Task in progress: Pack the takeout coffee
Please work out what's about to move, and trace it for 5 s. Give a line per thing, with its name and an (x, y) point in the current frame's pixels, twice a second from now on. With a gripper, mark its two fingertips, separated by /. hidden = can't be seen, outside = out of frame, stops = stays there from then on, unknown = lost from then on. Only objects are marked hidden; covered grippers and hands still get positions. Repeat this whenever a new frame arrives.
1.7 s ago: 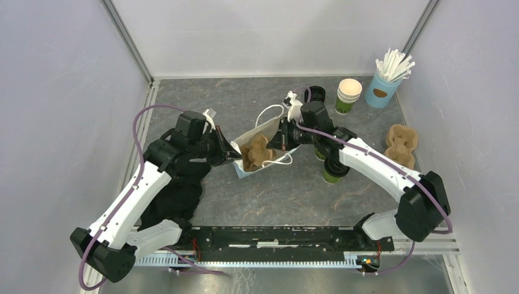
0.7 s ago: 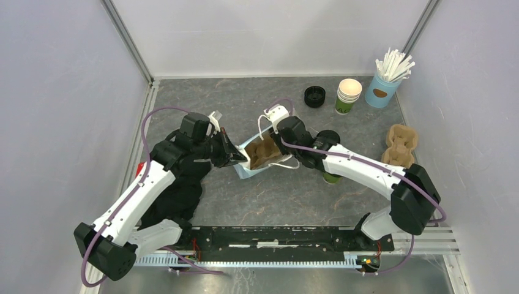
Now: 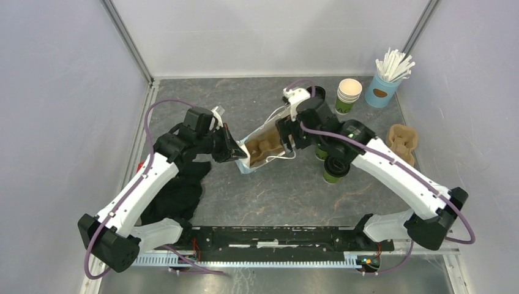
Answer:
light blue paper bag: (264, 145) (261, 139) (258, 133) (252, 128) (251, 128) (250, 128) (250, 128) (250, 133) (247, 135) (244, 138) (242, 140)
robot's left gripper: (245, 155)/(245, 155) (242, 149)/(242, 149) (229, 138)/(231, 137) (221, 129)/(223, 128) (216, 123)/(218, 123) (214, 123)/(215, 123) (214, 116)/(214, 116) (215, 115)/(215, 115) (203, 121)/(219, 119) (199, 120)/(217, 117) (199, 120)/(217, 117)
robot's right gripper: (281, 141)/(300, 131) (299, 120)/(322, 113) (307, 129)/(330, 121) (325, 152)/(349, 144) (306, 138)/(329, 133) (270, 96)/(284, 95) (275, 91)/(275, 91) (283, 125)/(287, 125) (316, 137)/(342, 133) (328, 164)/(352, 160) (328, 166)/(349, 162)

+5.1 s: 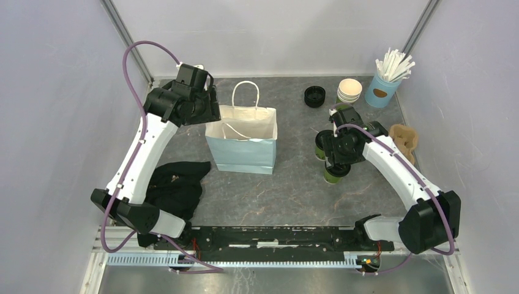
light blue paper bag: (242, 140) (242, 140) (242, 140) (242, 139) (242, 138) (237, 141) (239, 145) (241, 146) (241, 148) (243, 152) (243, 153)
green coffee cup with black lid: (336, 168) (336, 168) (336, 166) (317, 137) (281, 113) (246, 132) hidden hidden hidden hidden hidden
robot's left gripper: (199, 120)/(217, 117) (197, 121)/(216, 118) (193, 121)/(213, 117) (199, 120)/(214, 117) (212, 113)/(212, 113) (208, 115)/(208, 115) (210, 123)/(210, 123) (207, 128)/(207, 128) (206, 134)/(206, 134) (207, 143)/(207, 143) (207, 150)/(207, 150)
robot's right gripper: (329, 166)/(348, 163) (329, 166)/(348, 162) (330, 163)/(348, 159) (327, 135)/(345, 127) (299, 114)/(312, 97) (259, 138)/(266, 114) (244, 170)/(245, 145) (244, 167)/(246, 144) (237, 174)/(238, 152) (241, 174)/(242, 154) (253, 169)/(253, 150)

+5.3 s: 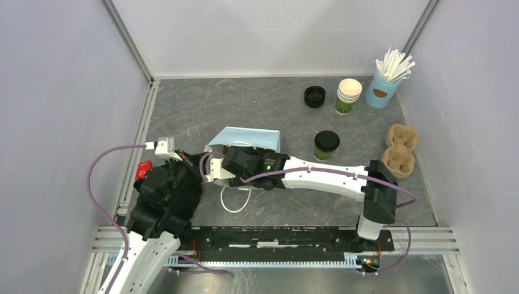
light blue paper bag: (243, 153) (243, 150) (241, 148) (238, 145) (234, 140) (237, 138) (250, 153) stops
brown cardboard cup carrier: hidden (247, 147) hidden hidden hidden hidden (256, 166) (257, 166) (257, 166) (256, 164) hidden
robot's left gripper: (208, 152)/(208, 152) (209, 154)/(209, 154) (209, 155)/(209, 155) (208, 154)/(208, 154) (209, 154)/(209, 154) (203, 137)/(203, 137) (220, 139)/(220, 139) (219, 143)/(223, 140) (212, 148)/(226, 141) (225, 142)/(225, 142) (223, 147)/(223, 147)
robot's right gripper: (251, 169)/(251, 151) (247, 162)/(247, 144) (246, 155)/(247, 138) (253, 154)/(254, 136) (240, 150)/(241, 133) (244, 144)/(251, 125) (255, 156)/(264, 136) (252, 162)/(259, 143) (251, 162)/(258, 143) (253, 162)/(259, 143) (260, 166)/(261, 147)

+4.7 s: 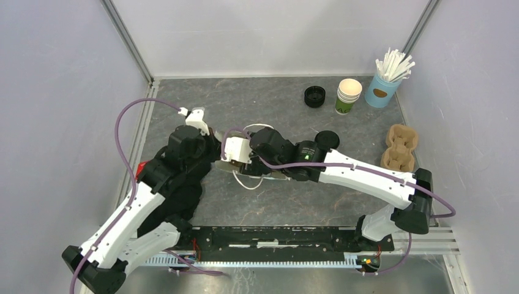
light blue paper bag: (252, 157) (250, 157) (248, 155) (247, 153) (246, 151) (246, 150) (247, 148) (245, 152) (242, 157) stops
brown cardboard cup carrier: (255, 163) hidden hidden hidden hidden hidden (246, 156) (244, 162) (242, 168) stops
robot's left gripper: (223, 145)/(223, 145) (221, 151)/(221, 151) (218, 158)/(218, 158) (220, 158)/(220, 158) (220, 158)/(220, 158) (220, 156)/(220, 156) (222, 146)/(222, 146) (226, 149)/(226, 149) (213, 155)/(213, 155) stops
robot's right gripper: (256, 163)/(259, 143) (261, 163)/(260, 144) (260, 162)/(258, 144) (261, 154)/(260, 136) (257, 153)/(257, 136) (254, 153)/(255, 136) (255, 161)/(259, 144) (263, 175)/(269, 158) (256, 177)/(262, 160) (254, 174)/(260, 158) (254, 174)/(262, 154)

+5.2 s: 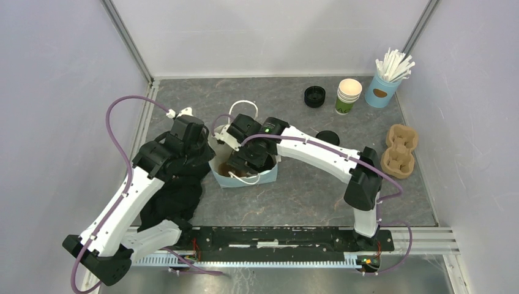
light blue paper bag: (243, 158) (246, 158) (247, 158) (246, 157) (246, 156) (246, 156) (246, 157) (248, 158) (252, 158) (252, 158) (259, 154)
brown cardboard cup carrier: (244, 169) (247, 169) (247, 168) (249, 166) (250, 166) (250, 166) (249, 166) (250, 166) (254, 164) (254, 164) (259, 160)
green coffee cup with black lid: (261, 166) (264, 165) (261, 161) (259, 159) (259, 158) (259, 158) (257, 157) (252, 155) (249, 154) (249, 154) (253, 151)
robot's left gripper: (213, 153)/(213, 153) (215, 153)/(215, 153) (215, 154)/(215, 154) (203, 155)/(218, 149) (181, 124)/(193, 117) (206, 154)/(211, 152) (216, 170)/(218, 169) (231, 182)/(233, 181) (237, 187)/(240, 185) (212, 171)/(220, 165) (232, 198)/(239, 193)
robot's right gripper: (251, 173)/(261, 152) (249, 167)/(262, 146) (239, 149)/(256, 128) (276, 137)/(300, 121) (290, 185)/(305, 174) (287, 194)/(295, 191) (276, 183)/(283, 182) (269, 158)/(275, 157) (259, 136)/(267, 134) (291, 162)/(305, 154) (294, 196)/(307, 186)

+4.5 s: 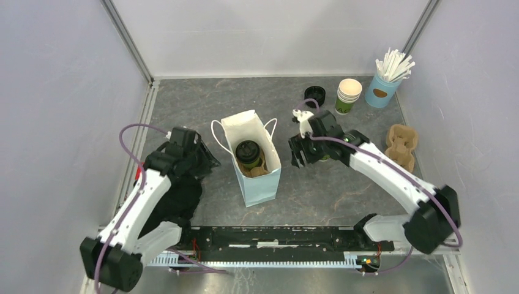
light blue paper bag: (252, 158) (259, 154) (265, 150) (270, 146) stops
brown cardboard cup carrier: (254, 164) (259, 160) (265, 156) (270, 152) stops
green coffee cup with black lid: (249, 154) (253, 151) (257, 147) (260, 144) stops
green coffee cup with black lid: (326, 145) (326, 145) (326, 145) (326, 145) (326, 145) (326, 145) (326, 145) (326, 145) (326, 145) (330, 141) (338, 136)
robot's left gripper: (212, 171)/(220, 164) (232, 199)/(240, 193) (253, 195)/(259, 189) (255, 185)/(265, 176) (224, 160)/(239, 153) (208, 153)/(225, 149) (208, 153)/(226, 149) (208, 150)/(226, 147) (206, 148)/(225, 146) (199, 138)/(220, 135) (213, 99)/(237, 93)
robot's right gripper: (292, 163)/(306, 155) (294, 196)/(307, 185) (304, 181)/(322, 168) (317, 165)/(339, 154) (323, 136)/(347, 134) (318, 140)/(340, 139) (317, 140)/(338, 139) (318, 138)/(340, 139) (319, 138)/(340, 139) (321, 138)/(339, 138) (336, 130)/(357, 125)

